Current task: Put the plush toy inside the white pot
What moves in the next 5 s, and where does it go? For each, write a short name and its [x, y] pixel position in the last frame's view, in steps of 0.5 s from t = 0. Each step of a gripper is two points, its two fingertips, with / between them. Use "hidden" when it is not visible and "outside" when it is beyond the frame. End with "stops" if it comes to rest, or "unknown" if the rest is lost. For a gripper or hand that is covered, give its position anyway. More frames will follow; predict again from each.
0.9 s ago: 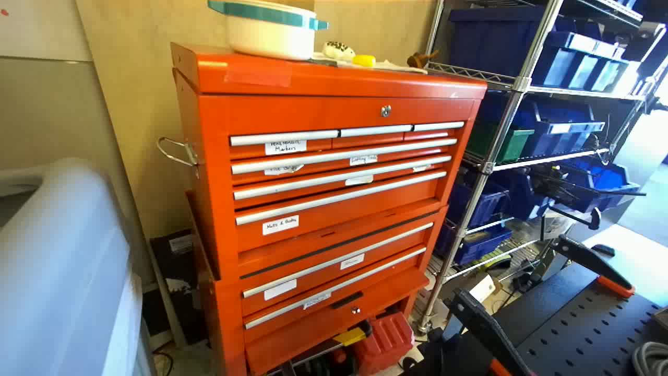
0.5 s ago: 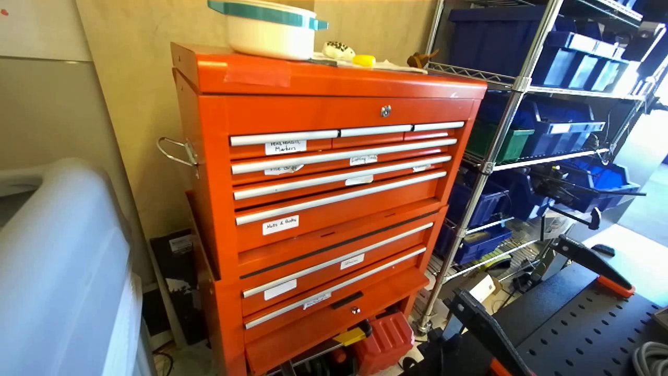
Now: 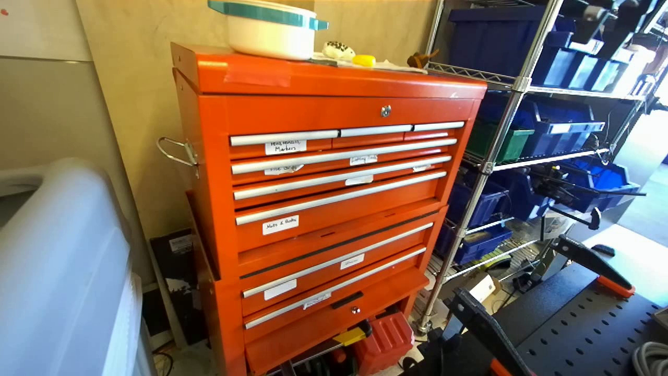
brown plush toy: [421, 60] [421, 60] [421, 60] [421, 60] [421, 60] [414, 59] [406, 38] hidden hidden hidden hidden
black robot gripper: [572, 33]/[603, 44] outside [443, 28]/[481, 41] [424, 39]/[462, 50] [404, 50]/[440, 57] [400, 60]/[420, 63] [399, 41]/[409, 44] outside outside outside outside

